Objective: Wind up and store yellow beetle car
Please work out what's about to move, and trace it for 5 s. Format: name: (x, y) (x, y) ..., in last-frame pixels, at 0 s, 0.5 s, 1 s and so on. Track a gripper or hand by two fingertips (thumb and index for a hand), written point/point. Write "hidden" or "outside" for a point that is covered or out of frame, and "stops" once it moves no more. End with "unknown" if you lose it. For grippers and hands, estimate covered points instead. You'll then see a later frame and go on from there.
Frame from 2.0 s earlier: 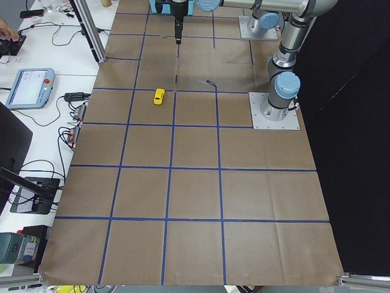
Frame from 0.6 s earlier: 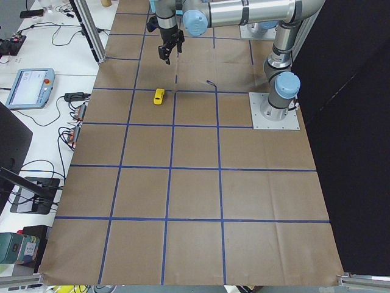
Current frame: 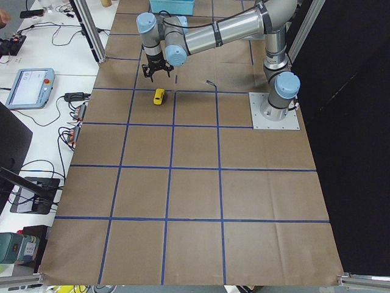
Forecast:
human hand: (9, 18)/(5, 24) (12, 29)/(9, 35) (15, 39)/(12, 46) (17, 45)/(14, 53) stops
robot's left gripper: (154, 81)/(169, 77) (149, 90)/(163, 91) (151, 92)/(166, 94) (155, 96)/(168, 97) (157, 95)/(165, 96) (157, 90)/(164, 91) (156, 93)/(164, 94) (156, 94)/(164, 95) (157, 95)/(164, 95) (156, 96)/(163, 97) (156, 98)/(163, 98)

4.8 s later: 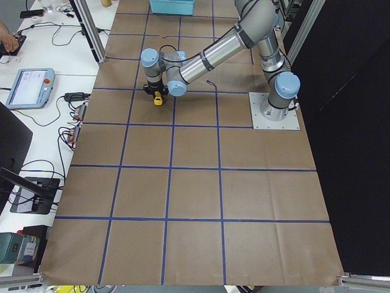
yellow beetle toy car: (158, 98) (158, 99) (158, 101) (158, 103) (158, 106) (158, 105) (159, 102) (162, 86) (164, 70) (166, 58) (166, 58)
robot's left gripper: (156, 98)/(163, 98) (156, 98)/(163, 99) (156, 101)/(163, 101) (155, 102)/(163, 103) (156, 105)/(163, 105) (156, 107)/(163, 107) (153, 102)/(165, 102) (159, 74)/(175, 70) (172, 47)/(182, 37) (185, 42)/(188, 30) (186, 42)/(189, 30)
robot's right gripper: (186, 1)/outside (185, 1)/outside (185, 1)/outside (185, 2)/outside (185, 2)/outside (184, 2)/outside (184, 2)/outside (183, 2)/outside (182, 3)/outside (183, 3)/outside (188, 17)/(180, 10)

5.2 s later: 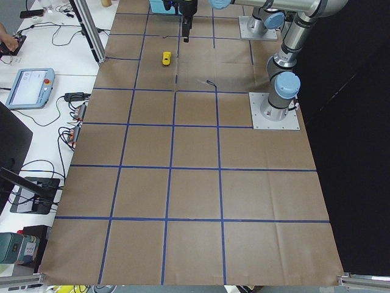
yellow beetle toy car: (166, 58) (166, 58) (166, 58) (166, 58) (166, 58) (167, 58) (162, 50) (161, 29) (161, 7) hidden hidden
robot's right gripper: (189, 23)/(178, 17) (182, 39)/(169, 36) (178, 49)/(165, 47) (176, 55)/(163, 54) (176, 58)/(163, 56) (174, 59)/(164, 58) (166, 52)/(160, 51) (164, 28)/(158, 27) (169, 7)/(164, 5) outside outside

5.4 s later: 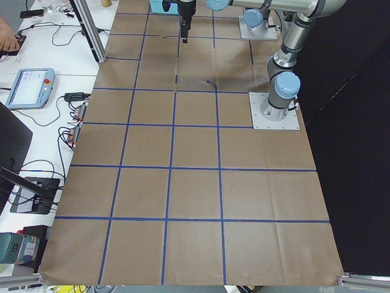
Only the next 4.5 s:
robot's right gripper: outside outside (180, 3)/(181, 0) (180, 4)/outside outside outside outside outside outside outside

